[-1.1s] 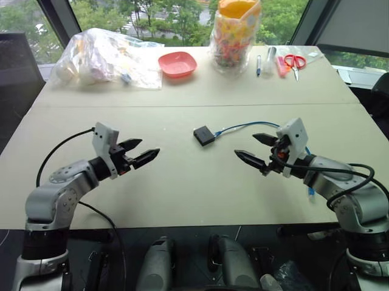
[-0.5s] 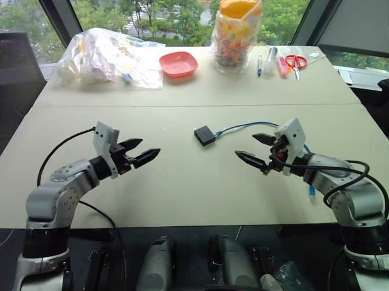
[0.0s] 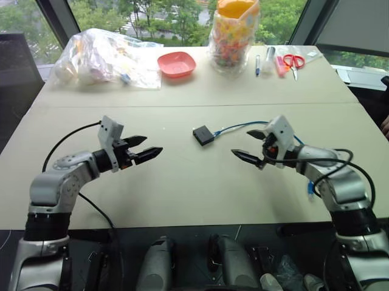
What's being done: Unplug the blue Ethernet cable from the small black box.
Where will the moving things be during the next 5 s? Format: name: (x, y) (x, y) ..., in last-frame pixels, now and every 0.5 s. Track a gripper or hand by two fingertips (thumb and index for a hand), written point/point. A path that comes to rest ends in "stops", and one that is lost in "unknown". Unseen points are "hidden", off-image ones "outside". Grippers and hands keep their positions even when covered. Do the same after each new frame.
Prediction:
small black box: (204, 136) (198, 135) (195, 133) (193, 123) (190, 109) (193, 109) (192, 100) (198, 100) (201, 100) stops
blue Ethernet cable: (280, 141) (274, 138) (271, 140) (272, 137) (273, 130) (273, 130) (270, 128) (275, 128) (278, 129) (282, 128) (290, 123)
left gripper: (163, 148)/(147, 138) (159, 154)/(145, 141) (160, 150)/(143, 139) (171, 132)/(158, 123) (194, 113)/(190, 108) (194, 108)/(191, 104) (191, 98)/(189, 95) (198, 97)/(195, 96) (201, 97)/(199, 96) stops
right gripper: (231, 150)/(246, 132) (214, 139)/(224, 120) (203, 140)/(207, 128) (200, 131)/(202, 125) (200, 116)/(201, 111) (203, 118)/(207, 114) (209, 118)/(219, 118) (215, 104)/(217, 108) (218, 98)/(219, 103) (217, 99)/(219, 104) (222, 100)/(223, 103)
human hand on the left: (388, 128)/(385, 137) (387, 123)/(378, 130) (385, 126)/(376, 135) (385, 126)/(378, 136) (388, 128)/(383, 136) (388, 127)/(381, 134) (388, 131)/(383, 139) (385, 126)/(380, 136) (380, 119)/(375, 129) stops
human hand on the right: outside outside outside outside outside (385, 131)/(384, 136) outside outside (380, 135)/(384, 140) stops

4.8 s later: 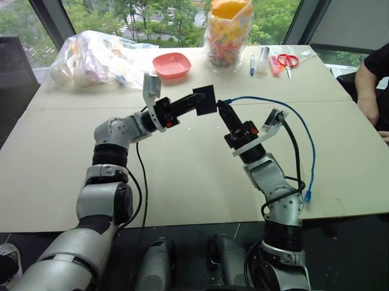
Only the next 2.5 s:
small black box: (205, 100) (199, 102) (193, 104) (194, 106) (211, 119) (210, 130)
blue Ethernet cable: (286, 127) (295, 116) (305, 105) (293, 111) (283, 117) (283, 117)
left gripper: (205, 96)/(202, 95) (200, 100)/(197, 97) (196, 104)/(191, 99) (197, 108)/(192, 102) (215, 119)/(208, 110) (214, 124)/(199, 109)
right gripper: (218, 100)/(219, 104) (227, 99)/(229, 100) (236, 97)/(239, 96) (240, 112)/(246, 110) (231, 134)/(249, 135) (243, 142)/(263, 142)

